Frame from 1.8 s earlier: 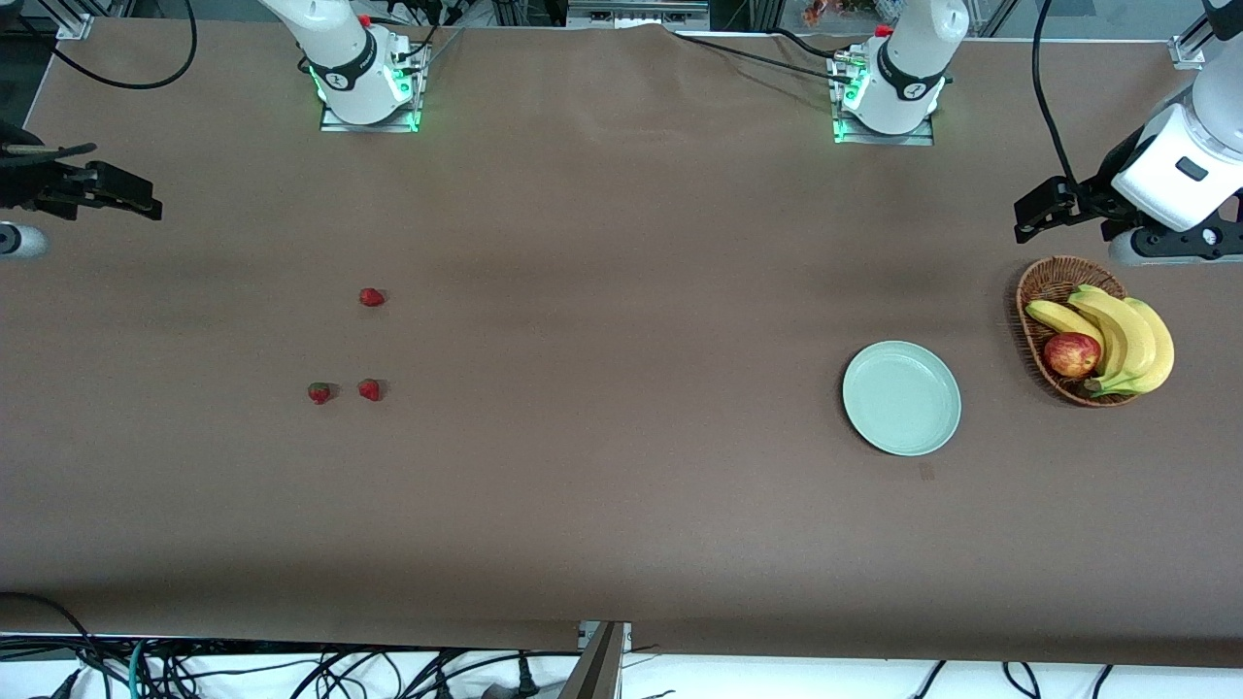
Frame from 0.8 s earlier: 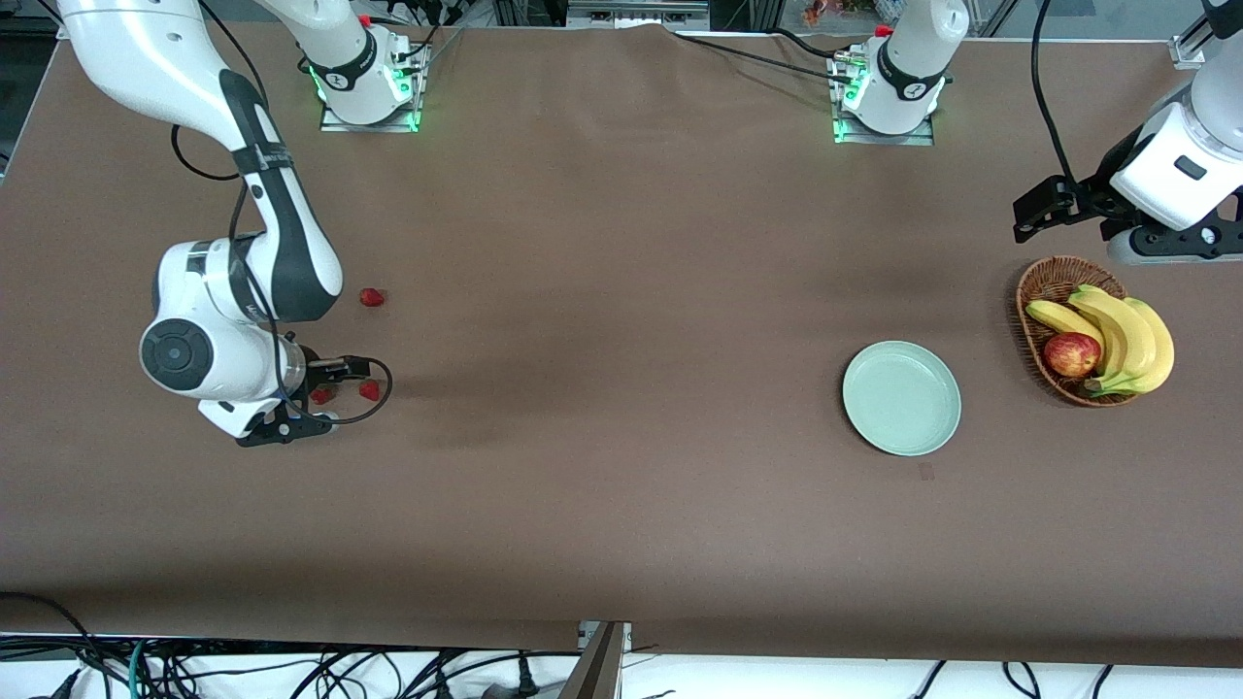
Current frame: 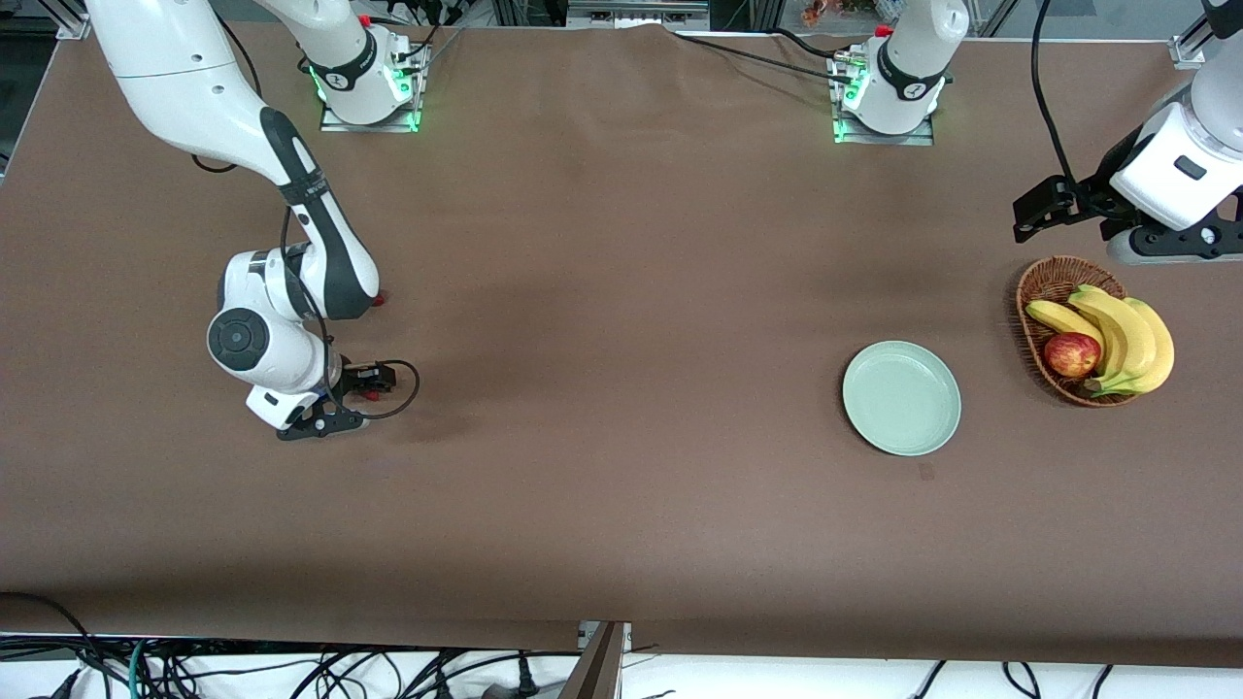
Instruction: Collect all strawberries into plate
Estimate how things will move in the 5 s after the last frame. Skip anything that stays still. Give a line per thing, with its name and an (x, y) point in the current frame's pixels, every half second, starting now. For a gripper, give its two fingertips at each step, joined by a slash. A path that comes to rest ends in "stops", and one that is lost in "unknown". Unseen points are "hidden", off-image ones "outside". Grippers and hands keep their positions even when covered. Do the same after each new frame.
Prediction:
red strawberry: (369, 390) (369, 390) (369, 390) hidden hidden (709, 351) stops
robot's left gripper: (1019, 234)/(1098, 232) (1017, 229)/(1096, 227) (1015, 228)/(1094, 225) (1008, 221)/(1086, 219) (1007, 218)/(1086, 217) (1012, 219)/(1090, 217) (1010, 219)/(1088, 217) (1009, 223)/(1087, 221) (895, 291)/(961, 297) (736, 328)/(793, 334) (703, 344)/(752, 349)
robot's right gripper: (336, 396)/(384, 388) (355, 395)/(377, 391) (414, 400)/(431, 397) (603, 358)/(620, 360) (699, 352)/(715, 354) (626, 375)/(676, 381) (442, 406)/(501, 404) (347, 391)/(401, 387) (296, 381)/(347, 374) (293, 394)/(344, 386) (307, 395)/(332, 391)

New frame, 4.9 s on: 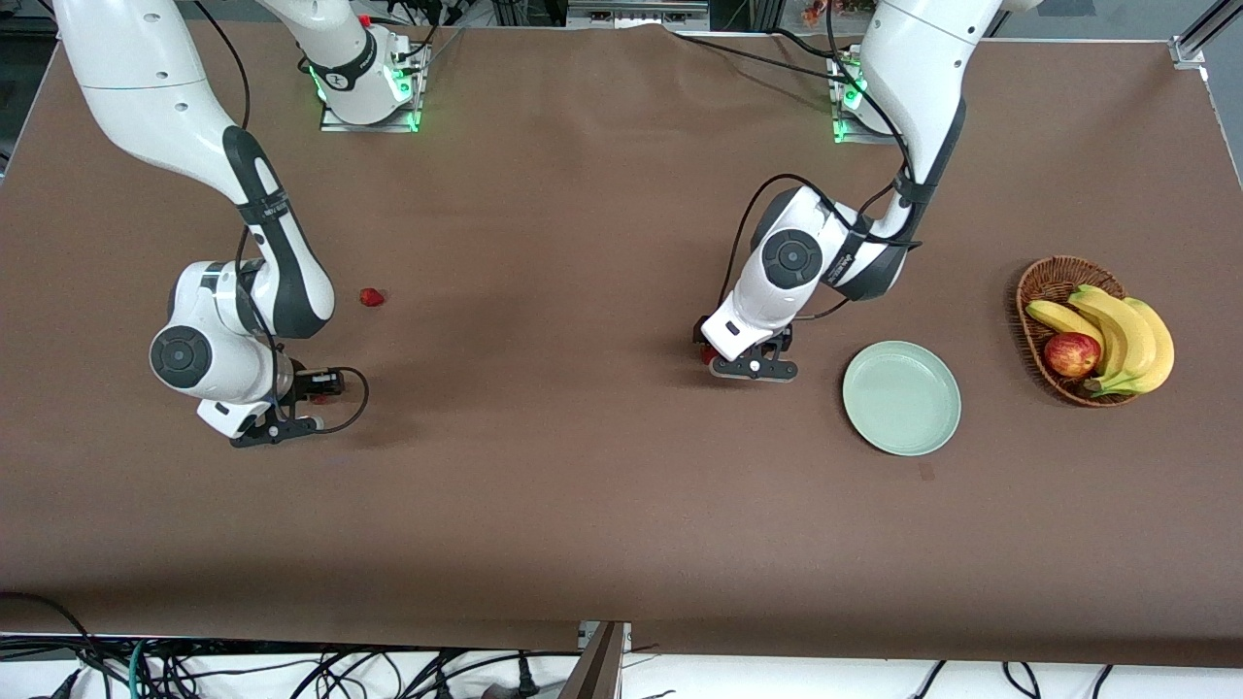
red strawberry: (709, 351) hidden hidden hidden hidden hidden hidden (915, 414) (915, 414) (915, 414) hidden
red strawberry: (320, 392) (332, 396) (437, 387) (538, 379) hidden (715, 355) (715, 355) (715, 355) hidden hidden hidden
robot's left gripper: (707, 345)/(757, 349) (684, 344)/(732, 349) (701, 350)/(718, 352) (785, 369)/(803, 375) (911, 390)/(926, 401) (912, 397)/(931, 413) (855, 378)/(899, 411) (724, 352)/(772, 372) (703, 357)/(747, 374) (719, 368)/(731, 372) (807, 386)/(815, 390)
robot's right gripper: (304, 396)/(335, 390) (322, 399)/(339, 395) (435, 389)/(453, 388) (538, 379)/(555, 381) (676, 364)/(692, 368) (699, 354)/(732, 361) (567, 389)/(618, 400) (410, 364)/(464, 365) (344, 339)/(394, 337) (343, 313)/(392, 310) (352, 308)/(380, 306)

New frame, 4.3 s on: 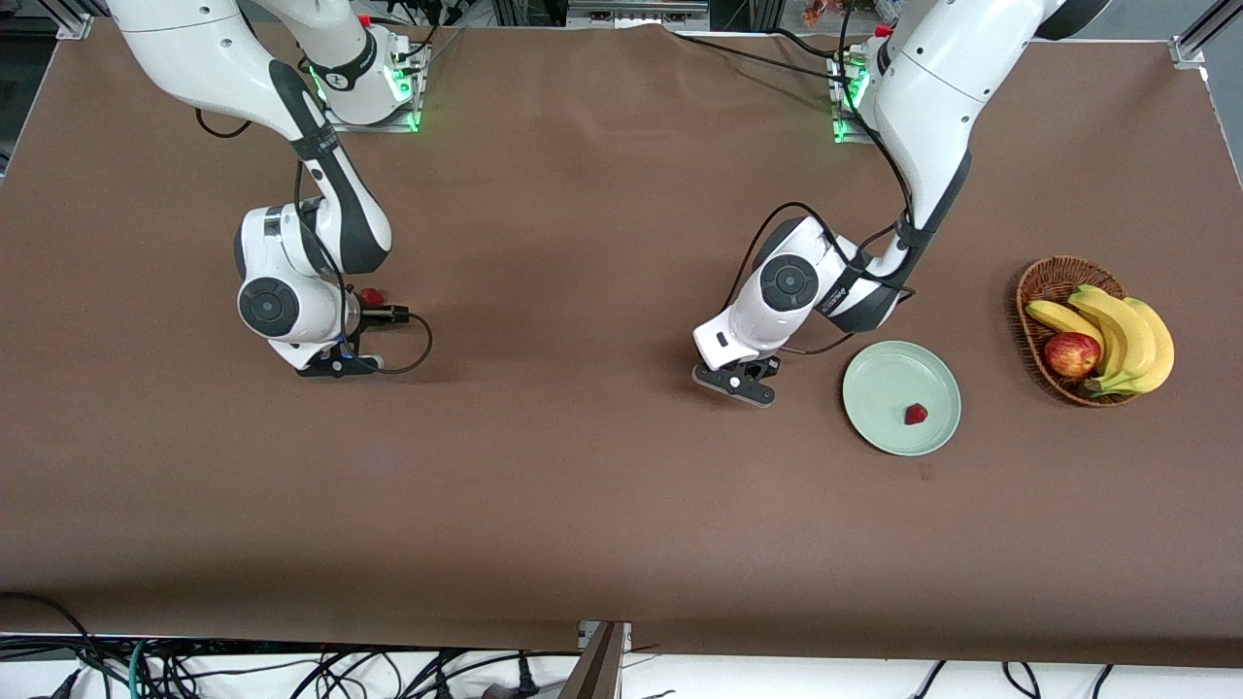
robot's left gripper: (712, 363)/(736, 372) (763, 377)/(771, 381) (883, 400)/(890, 406) (883, 393)/(905, 411) (885, 389)/(929, 424) (898, 390)/(942, 425) (897, 389)/(941, 425) (894, 389)/(939, 425) (894, 389)/(938, 425) (889, 388)/(933, 424) (855, 380)/(899, 415)
robot's right gripper: (346, 320)/(395, 318) (344, 309)/(385, 306) (359, 308)/(374, 307) (410, 345)/(420, 345) (373, 342)/(407, 337) (349, 314)/(396, 306) (357, 303)/(385, 298) (364, 303)/(380, 300) (464, 345)/(480, 347) (643, 360)/(658, 366) (703, 355)/(727, 365)

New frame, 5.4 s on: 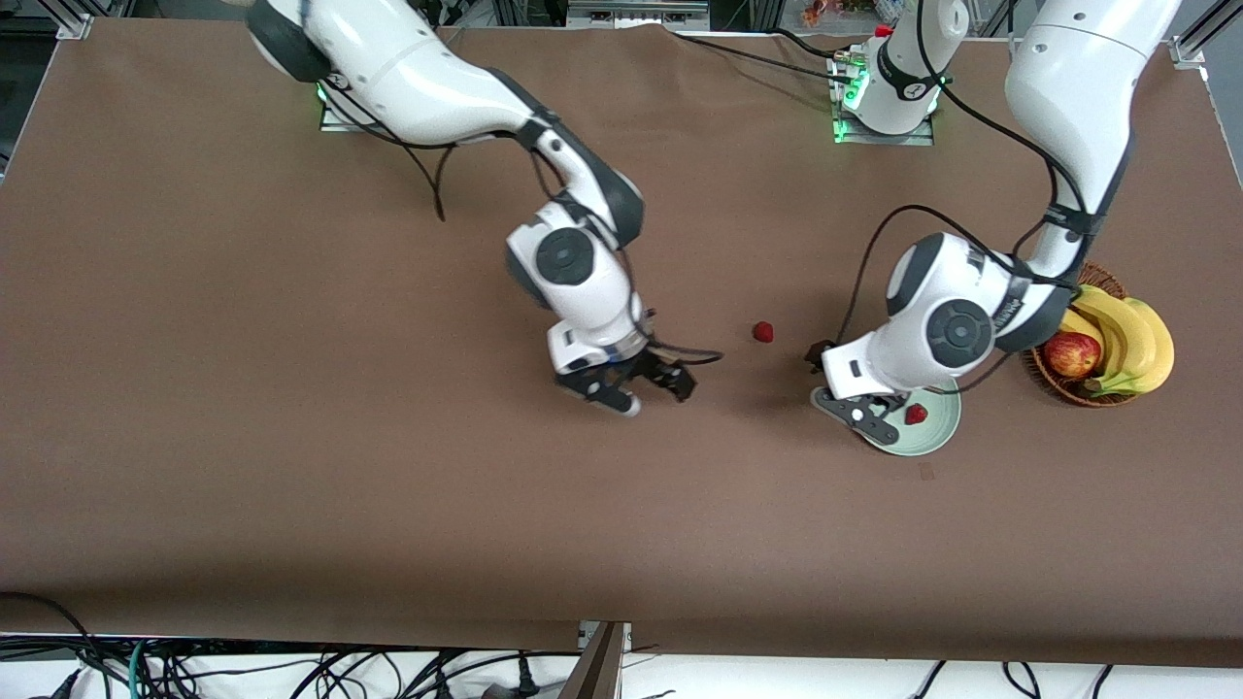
red strawberry: (763, 332) hidden hidden hidden hidden hidden hidden hidden (932, 382) stops
robot's left gripper: (816, 368)/(863, 396) (759, 340)/(808, 352) (755, 306)/(802, 315) (769, 311)/(797, 317) (775, 321)/(794, 325) (842, 358)/(861, 368) (869, 372)/(900, 393) (913, 345)/(972, 376) (1004, 289)/(1081, 305) (1031, 255)/(1110, 263) (1022, 254)/(1100, 264)
robot's right gripper: (632, 379)/(679, 397) (396, 376)/(456, 378) (214, 283)/(286, 285) (132, 217)/(209, 224) (95, 217)/(175, 225) (101, 223)/(180, 231) (99, 223)/(178, 231) (102, 224)/(181, 231) (104, 225)/(183, 232) (103, 231)/(182, 238) (107, 240)/(185, 247)

